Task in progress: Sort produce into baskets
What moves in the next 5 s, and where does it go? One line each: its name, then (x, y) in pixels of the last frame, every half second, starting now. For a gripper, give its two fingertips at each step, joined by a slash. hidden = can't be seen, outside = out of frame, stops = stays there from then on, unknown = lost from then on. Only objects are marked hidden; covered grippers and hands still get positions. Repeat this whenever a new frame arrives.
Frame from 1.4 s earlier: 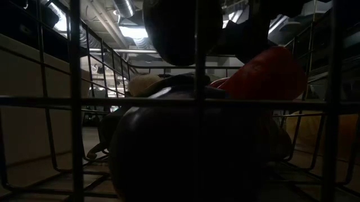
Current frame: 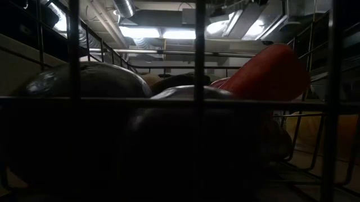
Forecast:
robot's right gripper: outside outside (253, 3)/(253, 4) (270, 27)/(270, 28) (293, 45)/(292, 45) (293, 49)/(292, 49) (287, 51)/(287, 51) (285, 59)/(285, 60) (286, 58)/(285, 58) (284, 56)/(284, 56) (285, 55)/(284, 55)

